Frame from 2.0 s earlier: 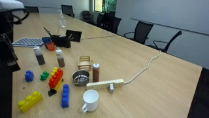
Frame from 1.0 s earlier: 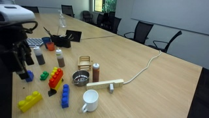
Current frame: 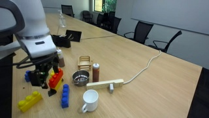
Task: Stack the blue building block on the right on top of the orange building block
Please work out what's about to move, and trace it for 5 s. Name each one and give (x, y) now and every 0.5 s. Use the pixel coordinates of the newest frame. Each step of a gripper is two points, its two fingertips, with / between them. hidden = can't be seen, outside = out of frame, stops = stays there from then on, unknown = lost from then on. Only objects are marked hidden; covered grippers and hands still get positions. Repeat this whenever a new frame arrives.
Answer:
long blue building block: (66, 96) (66, 96) (66, 96) (66, 96) (66, 96) (66, 96) (66, 96) (66, 96) (66, 96) (68, 95) (67, 92)
gripper: (46, 88)/(56, 73) (48, 87)/(59, 74) (46, 93)/(61, 80) (46, 95)/(62, 84) (44, 100)/(61, 89) (51, 97)/(67, 88) (52, 99)/(68, 90) (54, 100)/(69, 92) (59, 100)/(72, 93) (67, 98)/(72, 95) (66, 97)/(72, 93)

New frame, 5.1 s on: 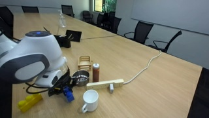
long blue building block: (67, 91) (62, 85) (59, 80) (56, 76) (54, 72) (59, 70) (65, 69) (56, 70) (55, 70) stops
gripper: (65, 95)/(71, 92) (61, 89)/(68, 86) (52, 77)/(59, 74) (51, 73)/(57, 71) (51, 73)/(57, 71) (53, 71)/(59, 69) (64, 71)/(70, 69) (50, 74)/(56, 72) (52, 73)/(58, 72) (49, 72)/(55, 71) (50, 72)/(55, 71)

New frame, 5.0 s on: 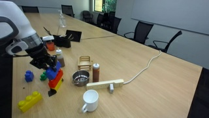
long blue building block: (53, 70) (52, 70) (50, 70) (50, 73) (51, 73) (52, 73) (53, 74) stops
gripper: (50, 72)/(55, 71) (49, 71)/(54, 69) (47, 72)/(52, 71) (47, 75)/(52, 74) (48, 75)/(53, 74) (50, 74)/(55, 73) (50, 75)/(56, 74) (51, 76)/(56, 75) (51, 76)/(57, 76) (51, 76)/(57, 76) (49, 80)/(60, 79)

